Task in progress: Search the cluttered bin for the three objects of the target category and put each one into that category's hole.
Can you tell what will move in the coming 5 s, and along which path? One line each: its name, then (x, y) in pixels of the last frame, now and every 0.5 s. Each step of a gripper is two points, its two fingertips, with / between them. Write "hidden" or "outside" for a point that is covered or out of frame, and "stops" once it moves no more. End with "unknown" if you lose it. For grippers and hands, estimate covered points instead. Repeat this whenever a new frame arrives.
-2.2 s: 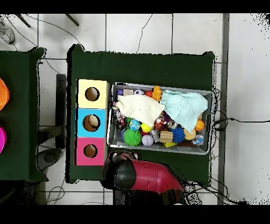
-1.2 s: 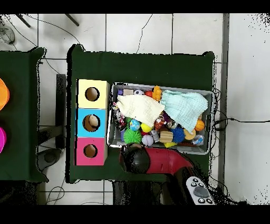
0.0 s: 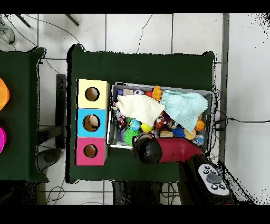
robot gripper: (137, 141)/(154, 141) (139, 142)/(155, 142) (142, 141)/(156, 141) (146, 141)/(157, 141) (150, 140)/(162, 140) (151, 137)/(165, 137) (149, 135)/(165, 135) (149, 131)/(165, 131) (150, 127)/(166, 127) (153, 123)/(169, 123) (154, 121)/(170, 121)

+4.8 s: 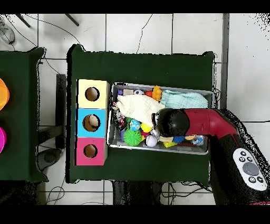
robot gripper: (154, 121)/(170, 121) (155, 121)/(171, 121) (155, 121)/(171, 121) (153, 123)/(170, 123) (152, 124)/(167, 124) (154, 124)/(164, 124) (156, 124)/(162, 124) (156, 124)/(162, 124) (156, 125)/(162, 125) (151, 131)/(157, 131) (138, 138)/(143, 138)

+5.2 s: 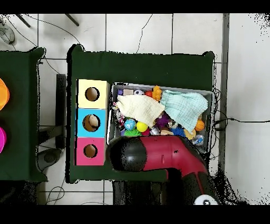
orange striped toy tiger: hidden hidden hidden hidden (90, 161) (90, 161) (90, 161) (89, 162) (86, 161) (85, 159) (85, 158)
robot gripper: (130, 141)/(136, 141) (116, 147)/(122, 147) (104, 152)/(110, 152) (93, 158)/(99, 158) (87, 162)/(93, 162) (87, 163)/(93, 163) (87, 162)/(93, 163) (86, 162)/(92, 163) (84, 161)/(89, 163) (83, 160)/(88, 161) (82, 158)/(88, 160)

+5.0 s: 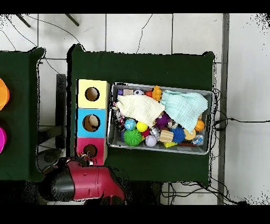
orange striped toy tiger: (85, 158) (88, 154) (88, 156) (89, 156) (89, 156) (89, 155) (89, 155) (90, 152) stops
robot gripper: (82, 158)/(88, 160) (85, 155)/(91, 157) (86, 156)/(91, 158) (86, 156)/(92, 158) (87, 156)/(92, 158) (87, 156)/(92, 158) (87, 155)/(92, 157) (87, 153)/(92, 155) (87, 151)/(92, 153) stops

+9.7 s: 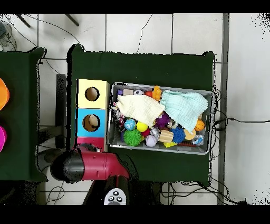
robot gripper: (84, 149)/(96, 153) (84, 148)/(97, 153) (85, 146)/(100, 151) (93, 142)/(108, 147) (106, 137)/(121, 142) (117, 131)/(132, 135) (126, 123)/(142, 126) (134, 116)/(150, 119) (138, 113)/(154, 115) (139, 115)/(155, 116) (138, 119)/(154, 119)

